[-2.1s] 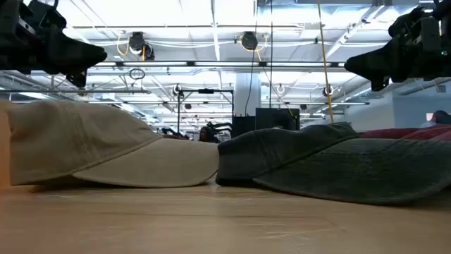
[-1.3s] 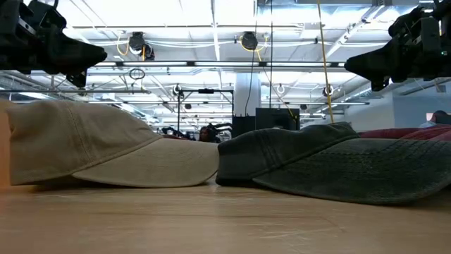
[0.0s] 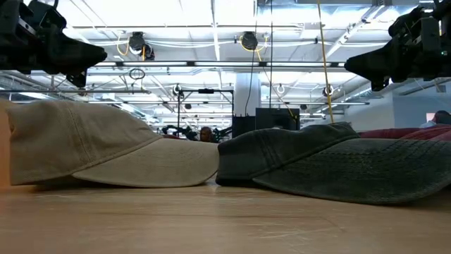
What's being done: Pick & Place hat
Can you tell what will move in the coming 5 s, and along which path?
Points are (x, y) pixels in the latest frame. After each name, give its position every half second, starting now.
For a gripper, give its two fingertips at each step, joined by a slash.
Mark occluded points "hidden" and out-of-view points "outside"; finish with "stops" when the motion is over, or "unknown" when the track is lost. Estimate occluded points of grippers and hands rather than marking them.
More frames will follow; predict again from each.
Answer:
robot's left gripper: (108, 54)/(106, 52) (108, 54)/(106, 52) (108, 54)/(106, 52) (108, 54)/(106, 52) (109, 40)/(107, 37) (108, 27)/(106, 23) (123, 37)/(121, 33) (151, 56)/(149, 51) (172, 72)/(169, 57) (181, 40)/(174, 17) (240, 36)/(243, 11)
robot's right gripper: (348, 78)/(346, 80) (348, 78)/(346, 80) (348, 78)/(346, 80) (348, 78)/(346, 80) (347, 65)/(346, 67) (347, 62)/(346, 64) (348, 56)/(346, 58) (347, 58)/(344, 62) (338, 52)/(333, 61) (322, 63)/(317, 68) (314, 43)/(313, 49)

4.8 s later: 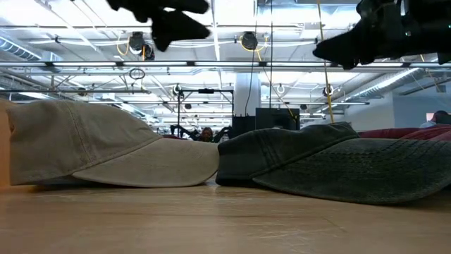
tan baseball cap: (113, 144) (113, 144) (113, 144) (113, 144) (113, 144) (113, 144) (117, 145) (136, 138) (142, 90) (97, 32) (38, 29)
dark green baseball cap: (338, 164) (338, 164) (338, 164) (338, 164) (338, 164) (338, 164) (338, 164) (347, 164) (354, 165) stops
robot's left gripper: (213, 32)/(211, 9) (236, 65)/(241, 42) (162, 121)/(171, 101) (146, 119)/(159, 97) (126, 106)/(145, 86) (130, 132)/(155, 114) (125, 149)/(143, 135) (151, 139)/(152, 138) (160, 78)/(159, 77) (75, 8)/(74, 7) outside
robot's right gripper: (316, 45)/(314, 51) (315, 55)/(313, 61) (314, 56)/(313, 61) (317, 67)/(315, 71) (318, 73)/(317, 76) (320, 78)/(318, 80) (320, 77)/(318, 80) (321, 81)/(319, 83) (322, 83)/(320, 85) (324, 88)/(321, 89) (324, 87)/(321, 89)

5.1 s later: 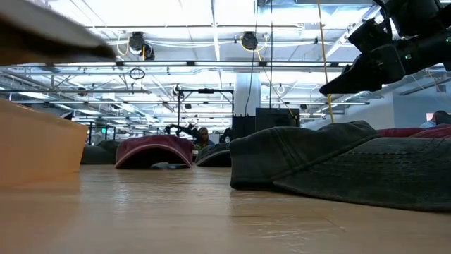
tan baseball cap: (28, 30) (13, 54) (15, 72) (17, 90) (19, 128) (20, 131) hidden hidden hidden hidden hidden
robot's left gripper: outside outside outside outside outside outside (73, 112)/(62, 114) (62, 131)/(47, 132) (135, 60)/(131, 59) (184, 55)/(187, 49) (218, 55)/(222, 45)
robot's right gripper: (323, 87)/(321, 89) (322, 83)/(320, 86) (324, 88)/(321, 90) (325, 91)/(323, 93) (325, 91)/(323, 93) (325, 90)/(323, 92) (325, 90)/(323, 92) (325, 91)/(323, 93) (325, 90)/(322, 92) (324, 88)/(322, 91) (322, 73)/(319, 77)

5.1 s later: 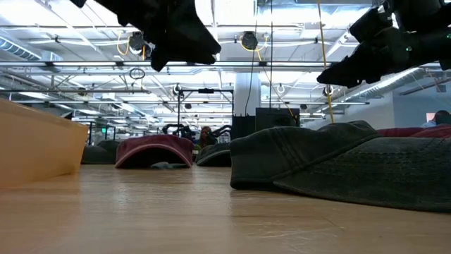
robot's left gripper: (217, 61)/(220, 52) (230, 44)/(234, 35) (238, 35)/(241, 25) (238, 40)/(240, 30) (235, 45)/(237, 36) (228, 55)/(230, 47) (223, 59)/(226, 51) (220, 57)/(224, 50) (220, 42)/(222, 35) (225, 16)/(222, 5) (233, 8)/(234, 29)
robot's right gripper: (321, 74)/(318, 79) (314, 87)/(318, 89) (322, 121)/(333, 123) (324, 137)/(339, 141) (321, 143)/(333, 146) (323, 146)/(330, 148) (323, 145)/(325, 145) (317, 118)/(317, 118) (298, 80)/(298, 80) (287, 65)/(287, 65) (279, 53)/(279, 53)

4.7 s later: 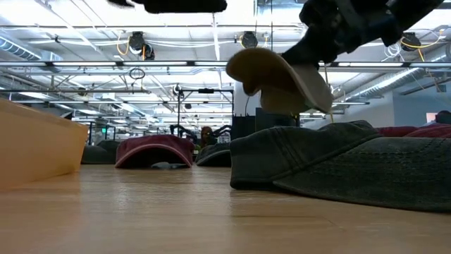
tan baseball cap: (280, 81) (280, 75) (269, 66) (255, 56) (241, 42) (241, 25) (245, 26) (177, 21) (120, 26) (70, 46) (47, 56)
robot's left gripper: (227, 7)/(221, 7) (245, 12)/(249, 35) (258, 31)/(262, 40) (250, 35)/(251, 36) outside outside outside outside outside outside outside
robot's right gripper: (279, 59)/(279, 59) (279, 52)/(279, 52) (280, 54)/(280, 54) (282, 52)/(281, 56) (288, 38)/(284, 48) (301, 30)/(296, 41) (306, 40)/(301, 50) (310, 45)/(305, 55) (314, 56)/(309, 65) (315, 58)/(311, 68) (315, 61)/(310, 70)

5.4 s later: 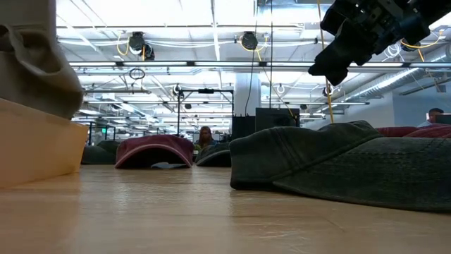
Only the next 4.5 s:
tan baseball cap: (30, 64) (31, 71) (29, 81) (39, 86) (32, 92) (23, 86) (18, 72) (15, 69) (20, 103) (30, 90)
orange plastic bin: (32, 144) (32, 144) (32, 144) (40, 143) (44, 143) (33, 143) stops
robot's left gripper: outside (22, 21)/(21, 21) (15, 43)/(15, 42) (36, 49)/(35, 49) (26, 54)/(25, 53) (27, 43)/(24, 40) (31, 22)/(22, 10) (9, 1)/outside outside outside

